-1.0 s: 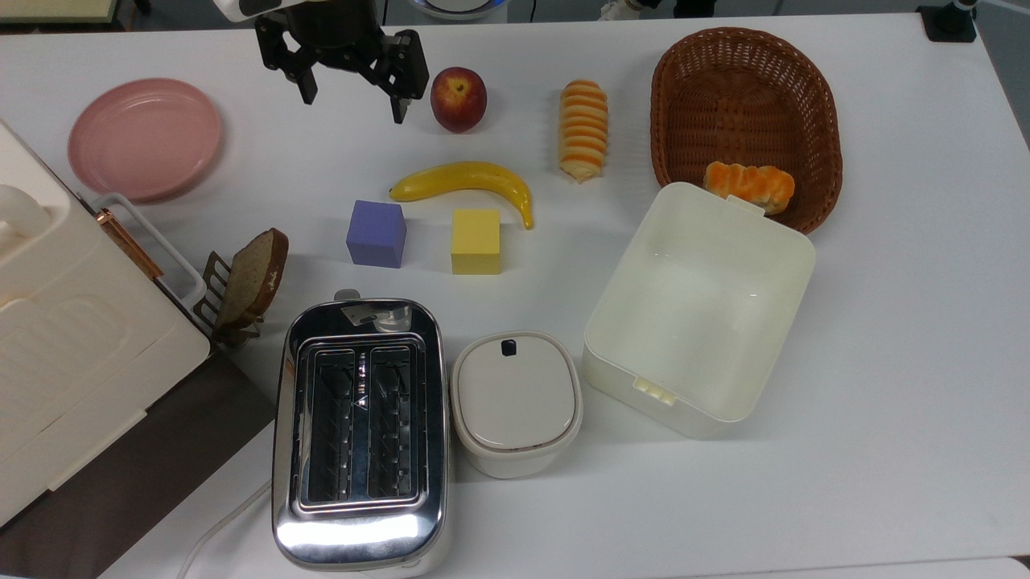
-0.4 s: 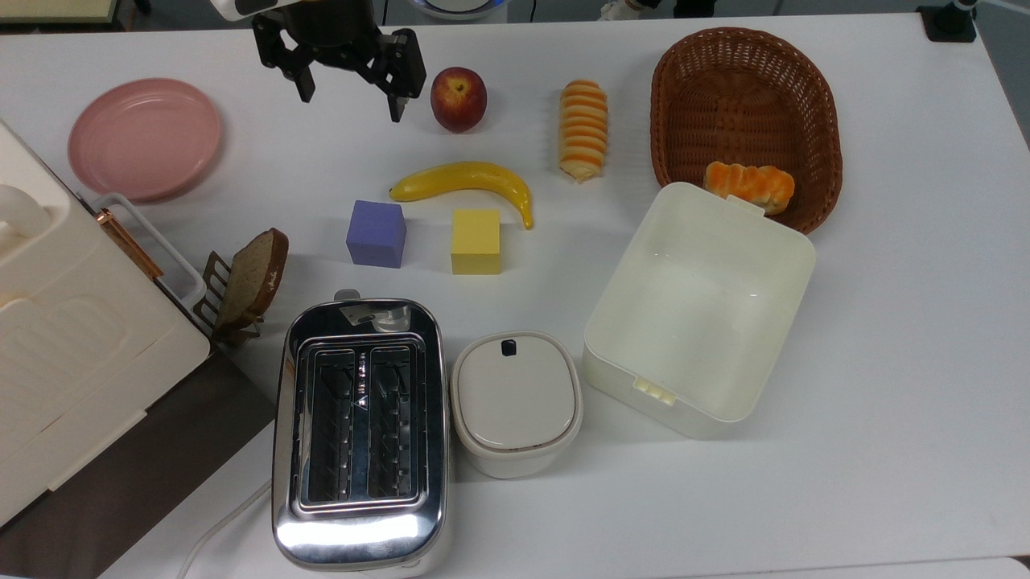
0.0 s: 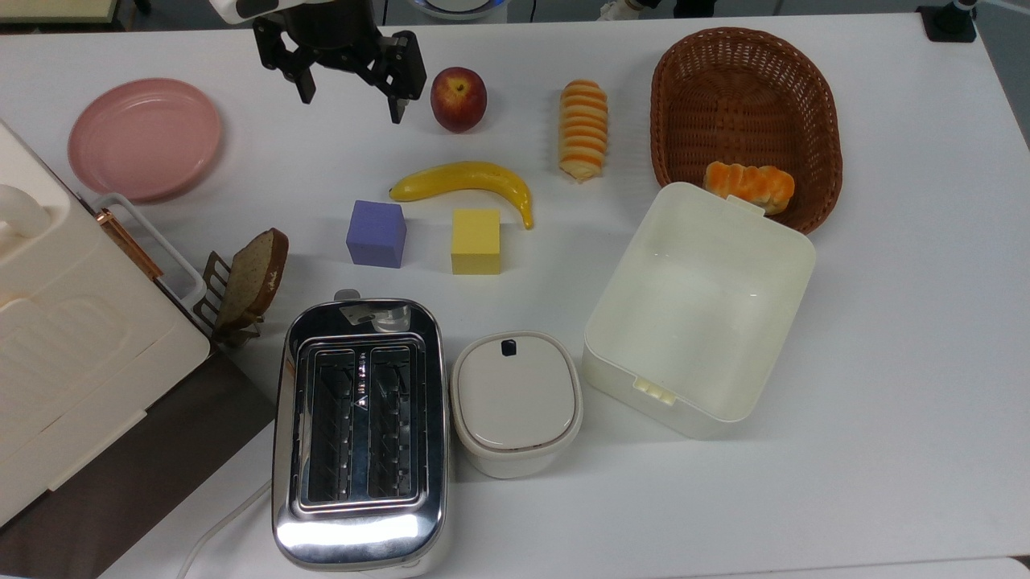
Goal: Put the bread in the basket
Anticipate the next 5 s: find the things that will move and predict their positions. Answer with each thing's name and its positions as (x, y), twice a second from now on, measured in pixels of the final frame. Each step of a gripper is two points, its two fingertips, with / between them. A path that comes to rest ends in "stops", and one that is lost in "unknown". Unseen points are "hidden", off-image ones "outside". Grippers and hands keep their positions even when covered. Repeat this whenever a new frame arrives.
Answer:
long striped bread roll: (583, 130) (583, 130) (583, 130) (583, 130) (583, 130) (583, 130) (583, 130) (583, 130) (572, 128) (594, 109) (689, 92)
black robot gripper: (307, 103)/(396, 122) (316, 97)/(405, 115) (328, 94)/(415, 107) (349, 99)/(434, 107) (401, 99)/(482, 99) (465, 95)/(542, 92) (522, 111)/(594, 108) (553, 131)/(616, 129) (550, 133)/(600, 133) (572, 111)/(619, 112) (666, 91)/(713, 95)

